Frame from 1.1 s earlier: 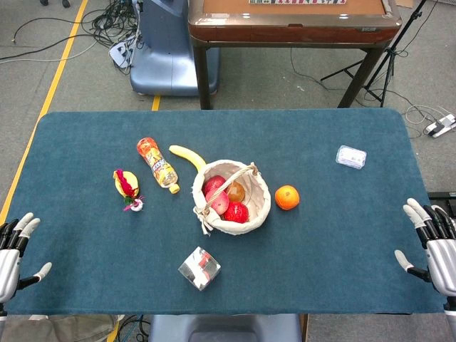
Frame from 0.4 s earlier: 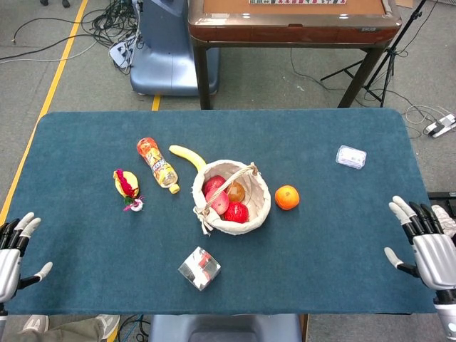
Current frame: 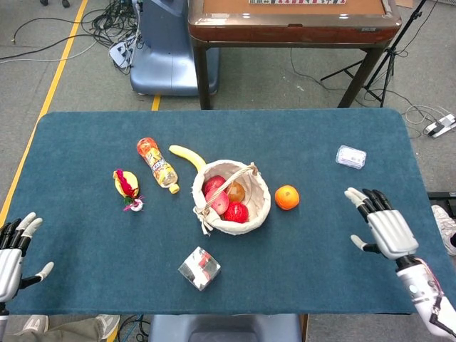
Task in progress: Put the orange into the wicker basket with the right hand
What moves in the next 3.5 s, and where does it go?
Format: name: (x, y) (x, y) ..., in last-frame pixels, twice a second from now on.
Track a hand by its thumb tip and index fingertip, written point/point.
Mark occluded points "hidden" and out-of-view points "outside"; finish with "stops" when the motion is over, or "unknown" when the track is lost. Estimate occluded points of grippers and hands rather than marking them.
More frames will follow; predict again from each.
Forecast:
orange: (287, 197) (287, 197) (287, 197) (288, 199) (281, 203) (265, 205) (251, 194) (252, 196)
left robot hand: (52, 264)/(41, 219) (51, 265)/(38, 221) (48, 266)/(36, 222) (46, 268)/(34, 223) stops
right robot hand: (352, 237)/(346, 192) (312, 217)/(303, 177) (293, 213)/(282, 177) (291, 211)/(283, 184) (284, 217)/(275, 189) (271, 224)/(260, 190) (261, 223)/(249, 181) (309, 222)/(300, 180)

